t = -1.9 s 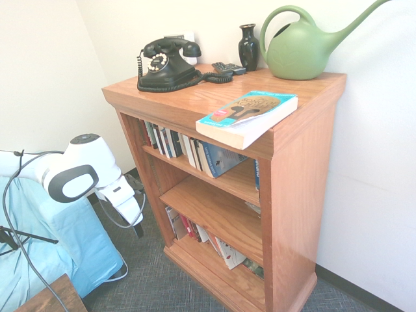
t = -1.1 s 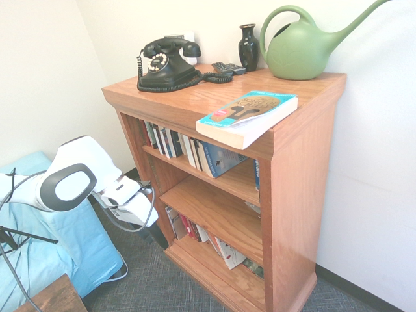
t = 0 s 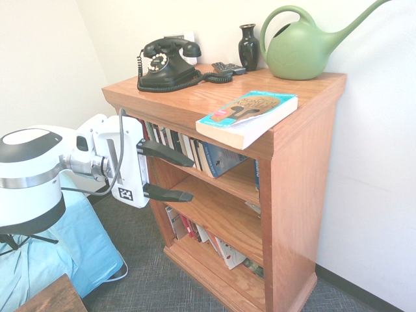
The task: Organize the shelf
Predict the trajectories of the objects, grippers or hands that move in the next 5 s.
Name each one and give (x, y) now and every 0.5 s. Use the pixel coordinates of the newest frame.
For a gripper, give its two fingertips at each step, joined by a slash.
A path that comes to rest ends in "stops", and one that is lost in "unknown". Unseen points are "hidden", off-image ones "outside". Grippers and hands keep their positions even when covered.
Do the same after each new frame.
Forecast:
turquoise paperback book: (248, 117) (248, 117) (248, 117) (248, 117) (248, 117) (248, 115) (239, 107) (211, 105) (164, 125) (164, 160) (173, 181)
gripper: (190, 164)/(190, 194) (206, 119)/(206, 153) (230, 100)/(228, 133) (239, 104)/(235, 136) (239, 108)/(236, 133) (238, 116)/(237, 127) (230, 109)/(230, 114) (200, 108)/(200, 113) (145, 142)/(145, 143) (143, 186)/(141, 186) (166, 195)/(163, 194)

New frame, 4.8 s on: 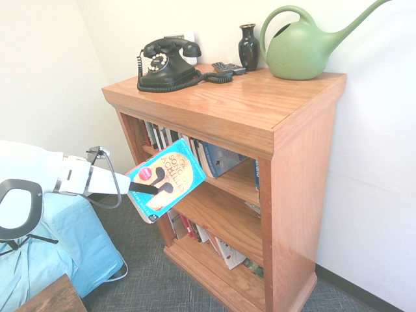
turquoise paperback book: (164, 180) (187, 182) (203, 182) (205, 178) (205, 176) (210, 175) (221, 172) (222, 165) stops
gripper: (155, 189)/(152, 189) (180, 192)/(177, 192) (194, 186)/(191, 185) (196, 184)/(193, 184) (194, 181)/(192, 181) (199, 180)/(197, 179) (209, 179)/(207, 179) (213, 170)/(211, 170) (213, 167)/(210, 166) (214, 167)/(211, 167) (216, 165)/(209, 164)

